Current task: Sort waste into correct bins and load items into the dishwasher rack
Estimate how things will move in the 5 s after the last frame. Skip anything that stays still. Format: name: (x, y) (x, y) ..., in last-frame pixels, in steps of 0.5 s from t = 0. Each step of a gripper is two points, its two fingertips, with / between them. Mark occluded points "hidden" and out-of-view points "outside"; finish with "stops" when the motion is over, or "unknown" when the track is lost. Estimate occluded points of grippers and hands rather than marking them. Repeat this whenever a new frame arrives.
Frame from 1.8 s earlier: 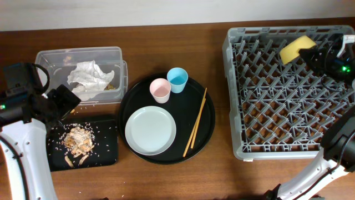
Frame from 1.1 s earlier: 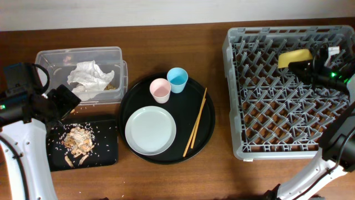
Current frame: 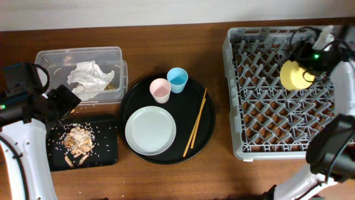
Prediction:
pink cup: (160, 91) (160, 91) (160, 91) (160, 91) (160, 91) (160, 91) (160, 91) (171, 80) (187, 64) (242, 60) (276, 80)
robot's right gripper: (285, 52)/(298, 60) (291, 62)/(300, 68) (297, 70)/(298, 70) (303, 69)/(304, 70) (296, 30)/(310, 40) (184, 63)/(201, 58) (147, 89)/(160, 82) (150, 94)/(155, 91) (144, 90)/(144, 90) (263, 36)/(264, 36) (281, 75)/(281, 75)

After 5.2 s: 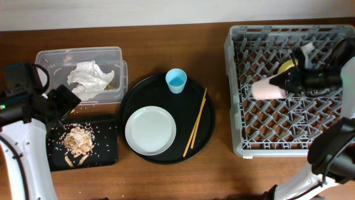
pink cup: (268, 89) (257, 94) (256, 94) (255, 94) (261, 94) (265, 102) (267, 105) (268, 106) (270, 108) stops
robot's right gripper: (270, 82)/(270, 82) (265, 89)/(265, 89) (264, 91)/(264, 91) (261, 91)/(261, 91) (268, 95)/(268, 97) (291, 94)/(296, 100) (280, 86)/(283, 87) (268, 96)/(268, 96) (283, 96)/(283, 96) (203, 71)/(227, 69) (159, 89)/(179, 79)

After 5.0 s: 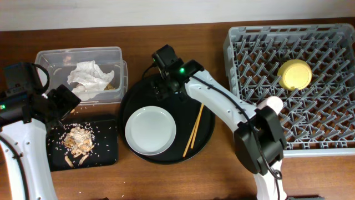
blue cup: hidden hidden hidden (297, 49) (308, 84) (291, 100) (293, 96) (295, 91) (291, 91) (295, 93) (296, 99)
robot's right gripper: (159, 89)/(179, 79) (161, 90)/(172, 83) (168, 81)/(168, 80) (284, 41)/(284, 42) (305, 76)/(305, 76) (298, 95)/(298, 95) (299, 93)/(299, 93) (303, 88)/(303, 88) (296, 88)/(296, 88) (308, 96)/(305, 103) (324, 87)/(326, 95)

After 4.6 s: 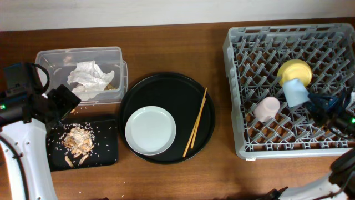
blue cup: (296, 93) (296, 100) (297, 104) stops
wooden chopstick: (199, 118) (199, 118) (199, 118) (199, 118) (199, 118) (199, 118) (199, 118) (199, 118) (198, 118) (202, 112) (232, 72)
robot's right gripper: (310, 95)/(306, 102) (324, 87)/(326, 94) (251, 92)/(259, 94) (189, 102)/(208, 101) (191, 112)/(204, 113) (196, 120)/(206, 122) (195, 119)/(203, 120) (196, 119)/(202, 120) (197, 120)/(201, 121) (199, 118)/(199, 118) (250, 54)/(250, 54)

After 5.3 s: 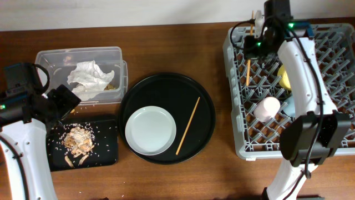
wooden chopstick: (188, 126) (188, 126) (188, 126) (188, 126) (188, 126) (187, 125) (196, 113) (236, 64) (251, 54) hidden hidden
robot's right gripper: (248, 54)/(248, 54) (230, 67)/(250, 68) (197, 88)/(214, 90) (189, 116)/(199, 119) (188, 121)/(196, 125) (188, 126)/(190, 127) (189, 119)/(189, 119) (244, 62)/(245, 62) (250, 59)/(250, 59) (228, 71)/(240, 71) (174, 99)/(195, 95)

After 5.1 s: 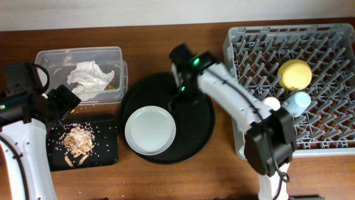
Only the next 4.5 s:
pale grey plate: (150, 131) (150, 131) (153, 129) (220, 37) (253, 35) (251, 40) (248, 41) (251, 40) (248, 45) (246, 48)
robot's right gripper: (171, 108)/(189, 104) (169, 129)/(177, 128) (177, 127)/(178, 127) (255, 42)/(255, 42) (289, 37)/(289, 37) (266, 45)/(272, 45) (256, 32)/(271, 34) (301, 31)/(302, 31) (261, 39)/(261, 39) (271, 25)/(271, 25)

